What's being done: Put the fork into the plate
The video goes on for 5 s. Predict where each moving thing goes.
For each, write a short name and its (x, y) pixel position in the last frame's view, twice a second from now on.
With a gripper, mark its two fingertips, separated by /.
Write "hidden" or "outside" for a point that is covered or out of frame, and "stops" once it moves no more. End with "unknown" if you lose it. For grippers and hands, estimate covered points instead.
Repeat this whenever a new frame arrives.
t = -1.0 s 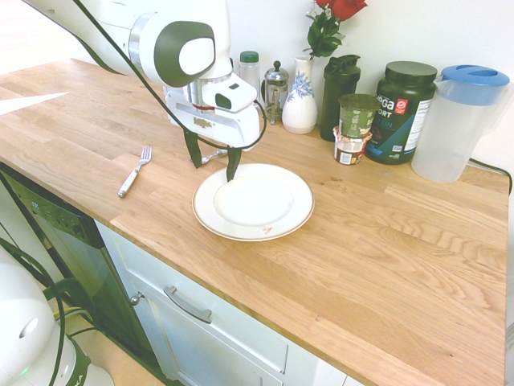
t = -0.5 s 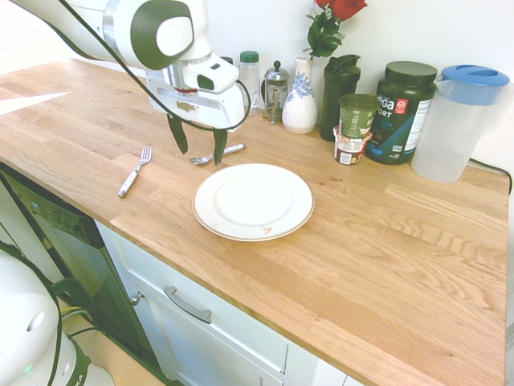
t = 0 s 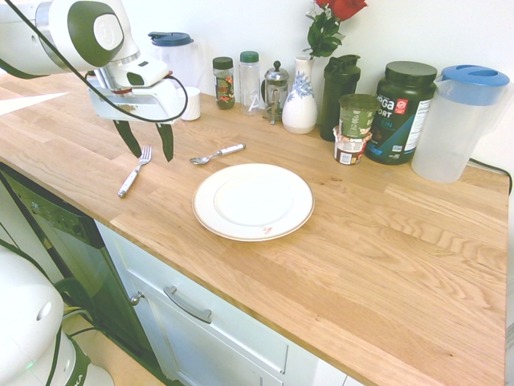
white-handled fork: (135, 171) (135, 171) (135, 171) (135, 172) (134, 172) (139, 171) (162, 175) (207, 182) (227, 187) (232, 188) (237, 189)
gripper: (169, 157)/(140, 153) (152, 172)/(122, 169) (151, 179)/(120, 175) (149, 179)/(126, 175) (138, 176)/(129, 174) (138, 174)/(137, 174) (164, 177)/(164, 177) (205, 183)/(205, 183) (225, 188)/(224, 188) (236, 190)/(235, 190) (237, 191)/(235, 189)

